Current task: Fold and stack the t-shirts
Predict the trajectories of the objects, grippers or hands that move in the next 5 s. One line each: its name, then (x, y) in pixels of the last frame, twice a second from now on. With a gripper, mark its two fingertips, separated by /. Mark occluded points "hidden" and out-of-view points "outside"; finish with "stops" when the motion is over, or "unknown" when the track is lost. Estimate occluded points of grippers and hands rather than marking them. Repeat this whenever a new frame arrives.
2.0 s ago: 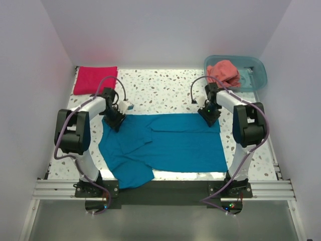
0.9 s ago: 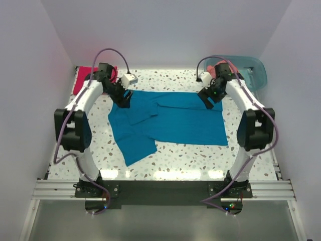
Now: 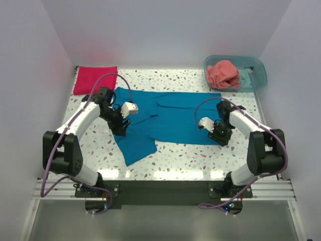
teal t-shirt: (165, 122) (165, 122) (165, 122) (165, 122) (165, 122) (165, 124) (166, 124) (167, 118) (167, 115) stops
robot's left gripper: (123, 127)/(126, 136) (121, 134)/(124, 143) (122, 133)/(124, 142) (121, 136)/(124, 146) (124, 142)/(126, 151) (125, 148)/(125, 148) (121, 145)/(121, 145) (123, 116)/(123, 116) (127, 103)/(127, 103) stops
robot's right gripper: (222, 146)/(223, 141) (224, 147)/(224, 144) (222, 144)/(223, 140) (223, 144)/(223, 144) (223, 143)/(223, 143) (223, 144)/(223, 144) (225, 147)/(225, 147) (224, 130)/(224, 130) (222, 120)/(222, 120) (222, 117)/(222, 117) (221, 114)/(221, 114)

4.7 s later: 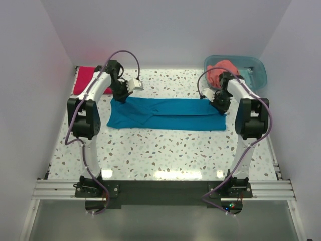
robot's left gripper: (125, 102)/(125, 102) (123, 100)/(124, 104) (109, 109)/(113, 114) (113, 113)/(117, 117) (114, 117)/(118, 120) (117, 119)/(117, 119) (114, 119)/(114, 119) (113, 126)/(113, 127) (113, 113)/(117, 115) (120, 119)/(124, 119) (118, 122)/(123, 120)
robot's right gripper: (222, 115)/(222, 115) (220, 117)/(223, 111) (223, 120)/(231, 117) (219, 126)/(226, 126) (219, 126)/(224, 126) (221, 125)/(221, 125) (224, 128)/(224, 128) (223, 132)/(225, 132) (212, 115)/(218, 113) (160, 115)/(163, 112) (138, 129)/(141, 123)

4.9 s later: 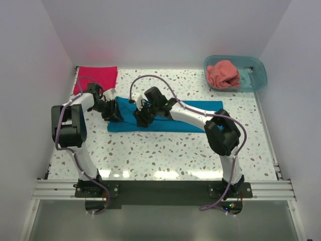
robot's left gripper: (118, 121)/(123, 120) (119, 122)/(124, 120) (119, 122)/(124, 120) (119, 121)/(124, 119) (119, 121)/(124, 119) (119, 121)/(124, 119) (117, 119)/(122, 117) (118, 118)/(121, 117) (119, 114)/(119, 114) (122, 107)/(122, 107) (124, 103)/(124, 103)
robot's right gripper: (138, 126)/(141, 120) (141, 129)/(143, 124) (142, 123)/(142, 123) (142, 123)/(143, 122) (144, 128)/(145, 125) (143, 127)/(144, 124) (143, 123)/(143, 123) (144, 122)/(144, 122) (144, 122)/(144, 122) (150, 114)/(150, 114) (151, 105)/(151, 105)

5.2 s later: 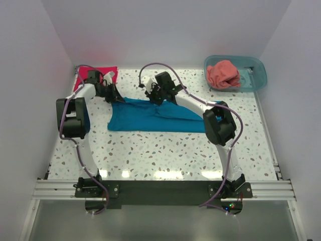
robot's left gripper: (125, 101)/(125, 101) (125, 109)/(125, 109) (125, 111)/(125, 111) (123, 108)/(127, 108) (142, 112)/(144, 113) (162, 122)/(163, 122) (164, 119)/(164, 120) (157, 110)/(158, 110) (156, 105)/(159, 107) (146, 106)/(150, 108) (147, 110)/(150, 112)
robot's right gripper: (151, 101)/(151, 101) (153, 108)/(153, 108) (153, 111)/(153, 111) (171, 107)/(173, 105) (197, 118)/(198, 117) (204, 125)/(204, 125) (209, 129)/(209, 129) (210, 128)/(210, 128) (207, 116)/(207, 116) (203, 112)/(203, 112) (205, 120)/(205, 120)

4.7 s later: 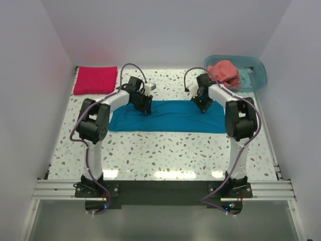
teal t-shirt: (167, 115) (167, 118) (167, 120) (166, 123) (160, 127) (159, 121) (159, 121) (157, 117) (158, 114) (159, 111) (160, 110)
robot's left gripper: (147, 112)/(151, 113) (152, 99)/(155, 101) (147, 85)/(154, 90) (142, 93)/(149, 96) (146, 95)/(152, 98) (148, 85)/(155, 89) (145, 92)/(150, 96) (144, 100)/(148, 102) (145, 93)/(150, 95) (137, 83)/(146, 90) (137, 109)/(140, 127)
robot's right gripper: (203, 112)/(203, 112) (200, 134)/(200, 134) (195, 136)/(195, 136) (187, 148)/(187, 148) (174, 149)/(175, 148) (177, 112)/(177, 112) (171, 104)/(171, 104) (174, 102)/(174, 102) (173, 93)/(173, 93) (170, 88)/(177, 80) (174, 128)/(174, 110)

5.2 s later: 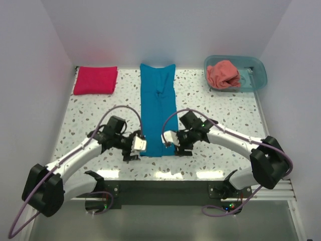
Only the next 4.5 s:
teal t-shirt: (160, 110) (160, 110) (159, 111) (161, 115) (161, 109) (160, 104) (160, 101) (160, 99) stops
robot's left gripper: (143, 142)/(140, 158) (145, 149)/(143, 158) (147, 152)/(147, 154) (150, 156)/(150, 156) (149, 130)/(149, 130) (149, 112)/(149, 112) (148, 102)/(148, 102) (148, 101)/(148, 101) (138, 87)/(141, 97) (143, 116)/(144, 124)
robot's right gripper: (179, 155)/(176, 143) (177, 155)/(175, 147) (174, 152)/(174, 152) (174, 159)/(174, 159) (174, 134)/(174, 134) (172, 114)/(172, 114) (173, 107)/(173, 107) (171, 104)/(171, 104) (175, 102)/(176, 94) (170, 125)/(170, 120)

